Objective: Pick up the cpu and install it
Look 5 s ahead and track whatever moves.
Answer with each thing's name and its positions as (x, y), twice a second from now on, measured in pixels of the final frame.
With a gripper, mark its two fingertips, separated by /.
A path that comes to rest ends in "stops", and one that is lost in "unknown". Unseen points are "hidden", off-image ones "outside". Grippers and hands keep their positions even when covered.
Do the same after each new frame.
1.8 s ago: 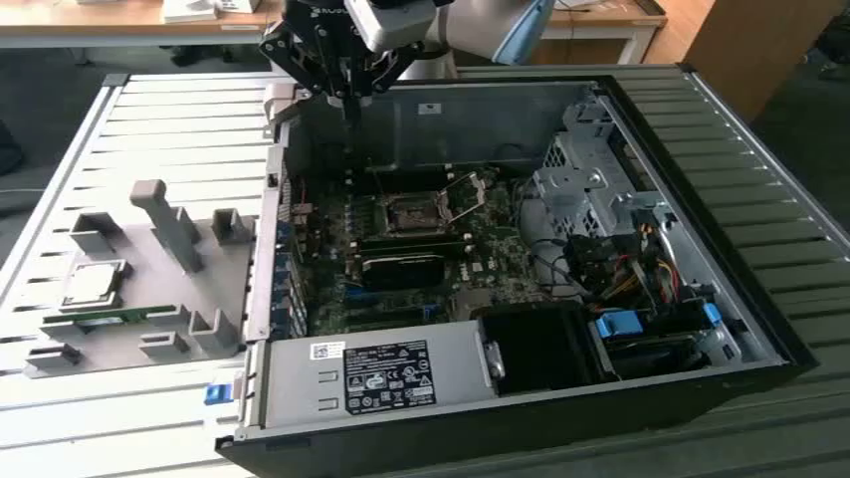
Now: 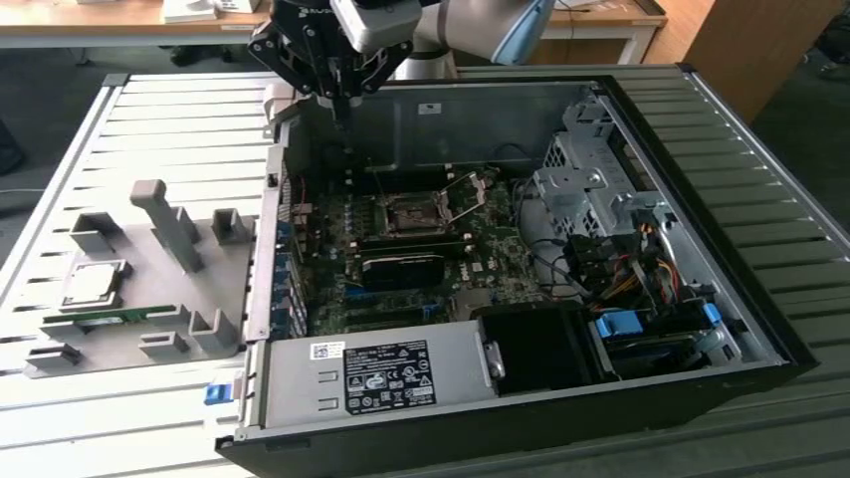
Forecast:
gripper: (344, 137)/(344, 138) (336, 138)/(335, 138) (326, 139)/(325, 139) (318, 140)/(317, 140) (310, 141)/(309, 141) (302, 141)/(301, 141) (295, 142)/(294, 142) (287, 143)/(287, 143) (280, 143)/(280, 143) (274, 144)/(273, 144) (267, 145)/(266, 145)

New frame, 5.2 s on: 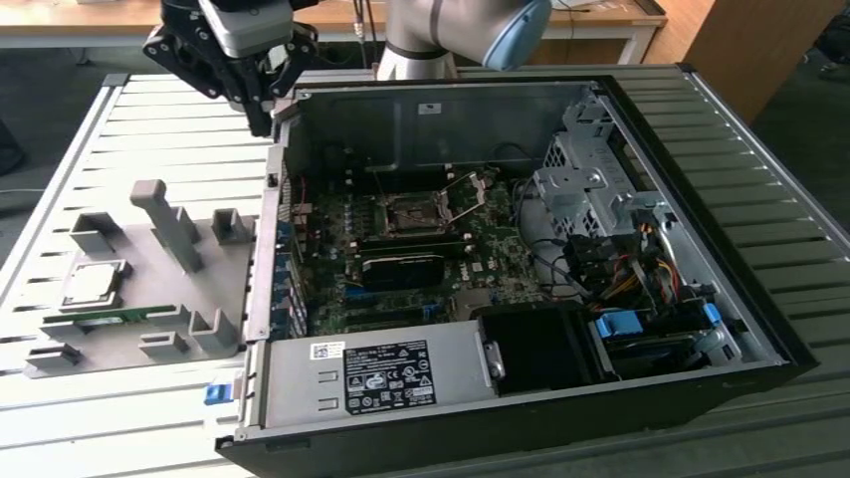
gripper: (262, 145)/(262, 145) (252, 146)/(251, 146) (246, 147)/(245, 147) (241, 147)/(240, 147) (236, 148)/(236, 148) (232, 148)/(231, 148) (227, 149)/(227, 149) (221, 149)/(221, 150) (214, 150)/(213, 150) (205, 151)/(204, 151) (197, 152)/(196, 152)

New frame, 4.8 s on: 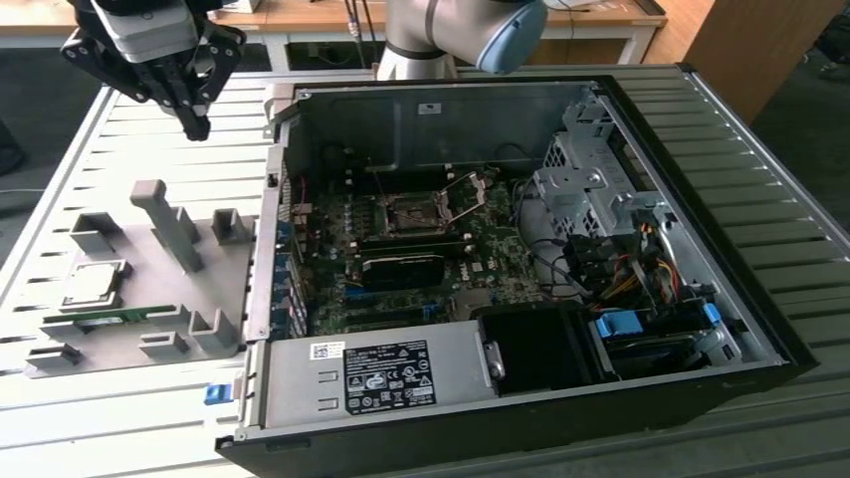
gripper: (200, 152)/(199, 152) (192, 152)/(191, 152) (184, 153)/(184, 153) (177, 154)/(176, 154) (169, 155)/(169, 155) (161, 156)/(160, 156) (153, 157)/(152, 157) (144, 158)/(144, 158) (136, 158)/(135, 158) (128, 159)/(127, 159) (119, 160)/(119, 160)

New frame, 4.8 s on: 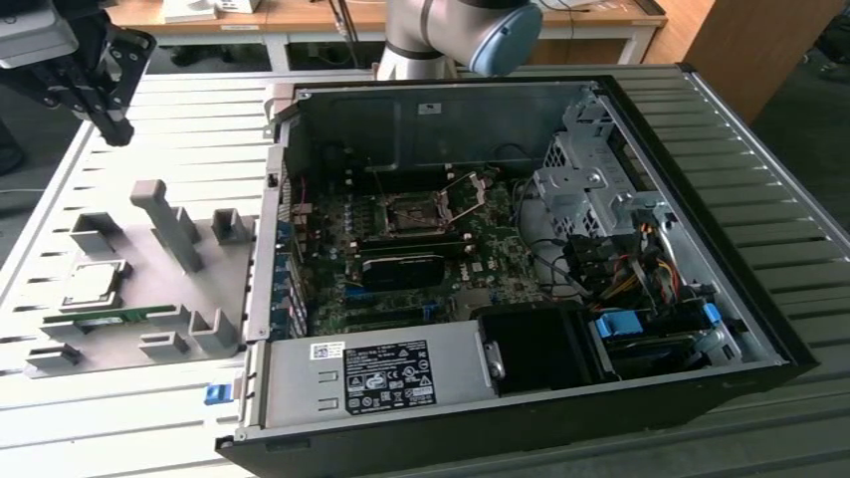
gripper: (123, 160)/(122, 160) (114, 161)/(114, 161) (105, 162)/(105, 162) (97, 162)/(96, 162) (89, 163)/(88, 163) (81, 164)/(80, 164) (72, 165)/(71, 165) (63, 166)/(62, 166) (54, 167)/(53, 167) (46, 168)/(45, 168) (36, 169)/(35, 169)

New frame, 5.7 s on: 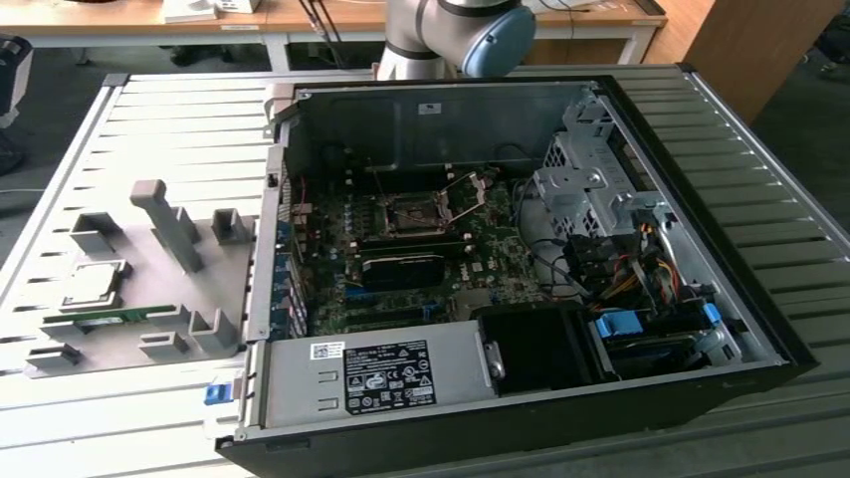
gripper: (21, 170)/(21, 171) (11, 172)/(10, 172) outside outside outside outside outside outside outside (3, 193)/(2, 193) (8, 198)/(8, 198)

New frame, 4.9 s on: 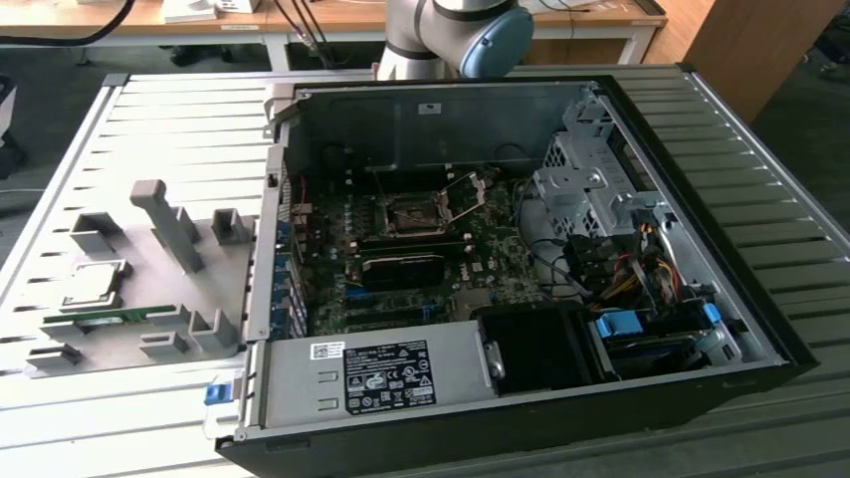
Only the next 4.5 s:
gripper: (7, 197)/(7, 197) (12, 202)/(12, 202) (17, 206)/(16, 206) (21, 210)/(21, 211) (25, 214)/(25, 214) (29, 218)/(28, 218) (32, 221)/(32, 221) (35, 224)/(35, 224) (38, 227)/(37, 227) (41, 230)/(41, 230)

